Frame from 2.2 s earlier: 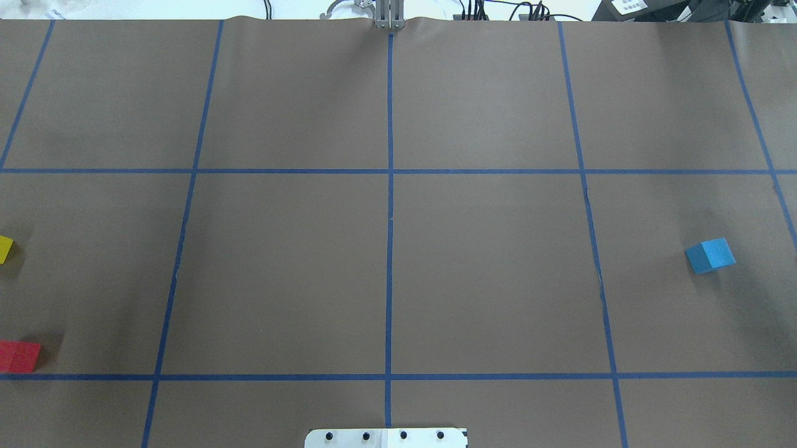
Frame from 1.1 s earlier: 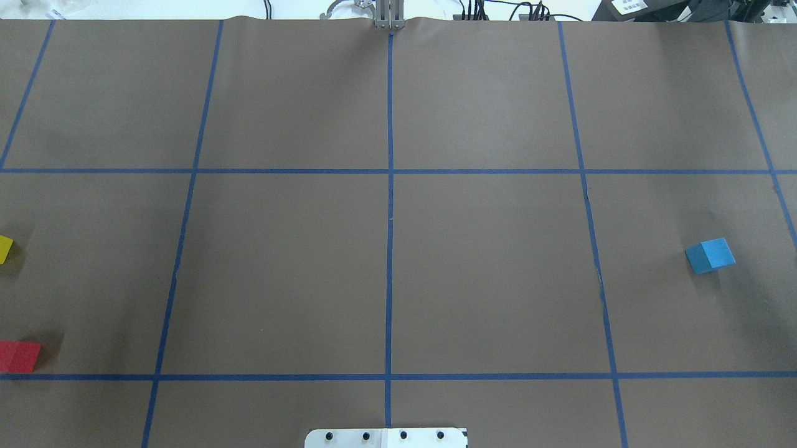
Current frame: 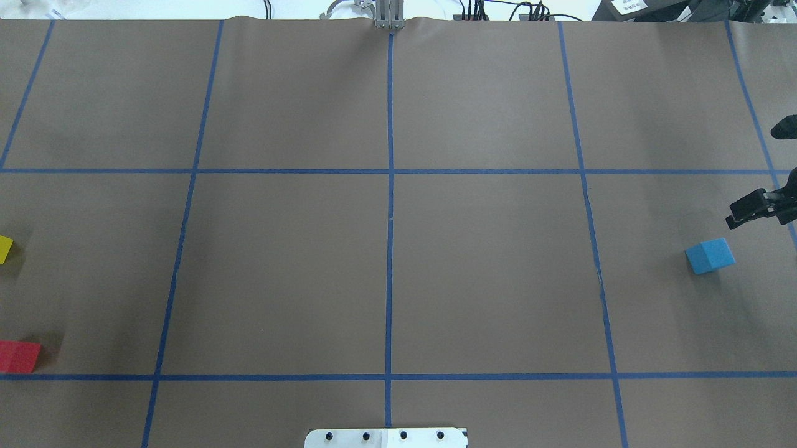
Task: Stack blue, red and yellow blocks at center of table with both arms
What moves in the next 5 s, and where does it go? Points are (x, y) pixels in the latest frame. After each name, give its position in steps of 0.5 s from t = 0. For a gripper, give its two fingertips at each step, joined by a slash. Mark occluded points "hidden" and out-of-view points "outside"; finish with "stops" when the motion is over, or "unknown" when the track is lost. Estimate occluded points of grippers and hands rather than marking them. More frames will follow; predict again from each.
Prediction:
blue block: (710, 256) (710, 256) (710, 256) (710, 256) (707, 256) (702, 255) (640, 215) (505, 202) (425, 205) (400, 206) (400, 210)
robot's right gripper: (729, 226)/(777, 222) (710, 249)/(756, 245) (706, 254)/(748, 248) (700, 259)/(742, 254) (688, 264)/(727, 259) (688, 262)/(711, 258) (625, 221)/(648, 220) (488, 205)/(512, 208) (397, 208)/(422, 211) (387, 208)/(412, 212) (387, 214)/(412, 217)

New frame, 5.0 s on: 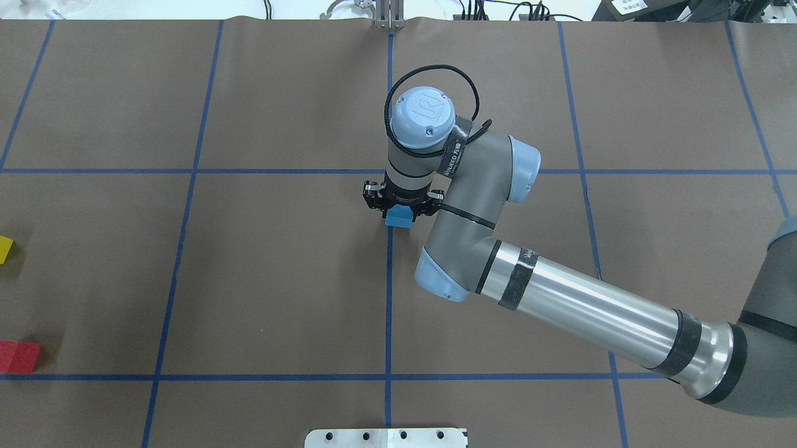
robot's left gripper: outside outside outside outside outside outside outside outside outside/(28, 300) outside/(32, 329) outside/(36, 348)
robot's right gripper: (387, 215)/(412, 218) (386, 219)/(411, 221) (382, 219)/(407, 221) (381, 219)/(406, 220) (380, 218)/(405, 220) (372, 216)/(412, 217) (375, 203)/(421, 205) (437, 204)/(485, 209) (448, 207)/(495, 212) (451, 211)/(499, 216) (453, 213)/(500, 218)

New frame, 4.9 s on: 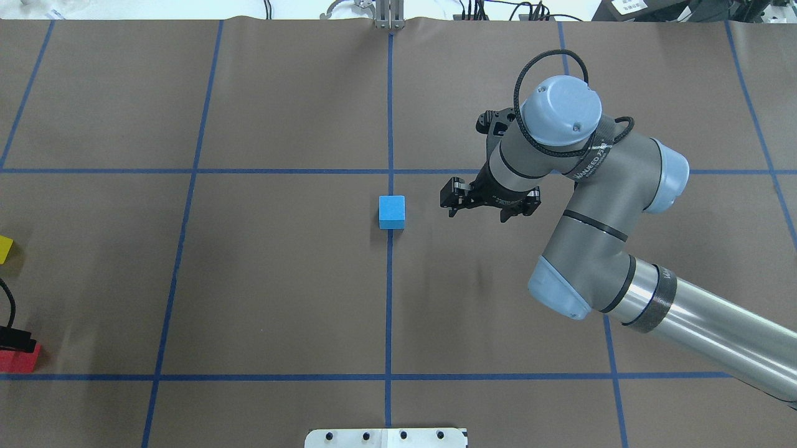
red block: (17, 357) (21, 355) (25, 354) (119, 308) (236, 251) (334, 202) (374, 187) (389, 189) (392, 196) stops
robot's left gripper: outside/(34, 346) outside/(40, 357) (13, 354)/(41, 356) (92, 317)/(117, 319) (237, 248)/(265, 249) (328, 199)/(356, 201) (372, 184)/(399, 186) (379, 193)/(406, 196) (381, 200)/(408, 202) stops
robot's right gripper: (453, 213)/(500, 218) (453, 214)/(500, 218) (453, 214)/(500, 219) (482, 203)/(529, 206) (556, 181)/(602, 180) (618, 176)/(665, 176) (653, 175)/(700, 176) stops

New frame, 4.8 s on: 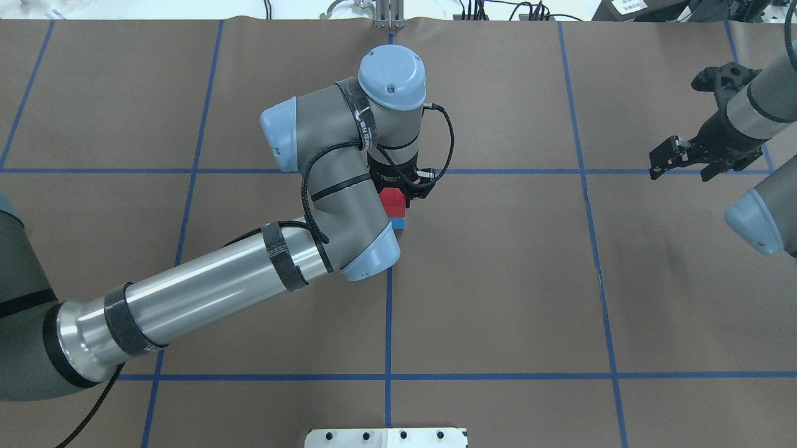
robot's left gripper: (380, 202)/(407, 204) (380, 202)/(407, 204) (380, 204)/(407, 204) (381, 206)/(408, 206) (381, 205)/(408, 205) (380, 203)/(407, 203) (381, 203)/(407, 203) (376, 202)/(411, 203) (364, 196)/(412, 197) (240, 194)/(291, 200) (44, 202)/(92, 218)

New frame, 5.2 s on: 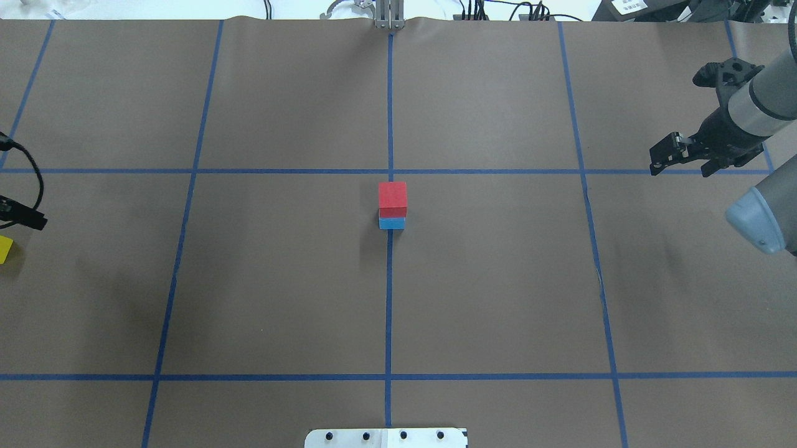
yellow block: (1, 249) (1, 249) (1, 249) (1, 249) (1, 249) (1, 249) (0, 250) (18, 233) (139, 210) (269, 187) (358, 185)
robot's left gripper: (3, 207)/(49, 223) outside outside outside outside/(0, 236) outside/(15, 243) outside/(18, 248) (12, 232)/(36, 234) (148, 189)/(172, 187) (287, 187)/(316, 184) (369, 183)/(400, 182)

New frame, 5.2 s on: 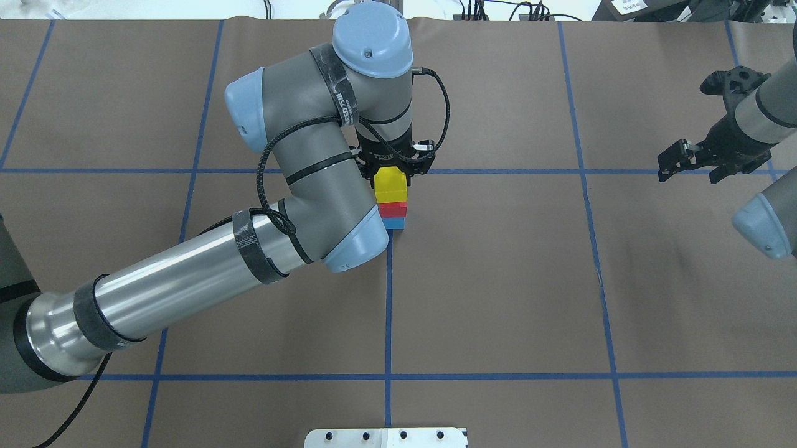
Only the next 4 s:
robot's left gripper: (377, 183)/(407, 182) (380, 183)/(409, 182) (379, 186)/(408, 185) (380, 188)/(409, 186) (380, 188)/(409, 186) (379, 188)/(409, 187) (371, 185)/(421, 183) (318, 177)/(373, 176) (96, 141)/(148, 155)
robot's right gripper: (662, 178)/(710, 179) (662, 178)/(710, 179) (662, 178)/(710, 180) (663, 179)/(711, 180) (663, 179)/(711, 180) (662, 179)/(710, 180) (662, 179)/(710, 180) (664, 177)/(712, 178) (721, 177)/(768, 183)

